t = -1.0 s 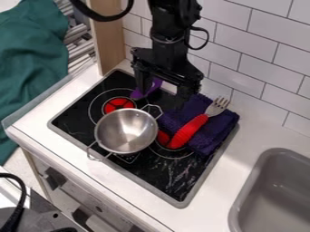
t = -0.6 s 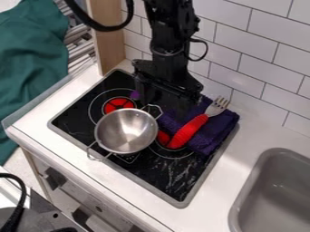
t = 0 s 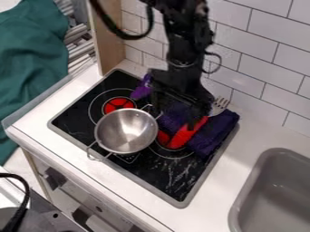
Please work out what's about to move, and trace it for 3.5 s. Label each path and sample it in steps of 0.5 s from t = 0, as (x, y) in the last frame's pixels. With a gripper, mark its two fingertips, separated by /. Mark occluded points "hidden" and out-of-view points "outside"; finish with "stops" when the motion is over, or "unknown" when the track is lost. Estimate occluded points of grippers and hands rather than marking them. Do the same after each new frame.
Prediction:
red-handled fork: (196, 124) (196, 124) (196, 124) (196, 124) (163, 118) (122, 109) (94, 104) (87, 104)
black robot gripper: (156, 114)/(191, 129) (168, 115)/(203, 132) (174, 119)/(207, 137) (184, 123)/(202, 134) (152, 118)/(167, 125) (110, 111)/(126, 116) (82, 107)/(98, 111) (74, 107)/(88, 113)

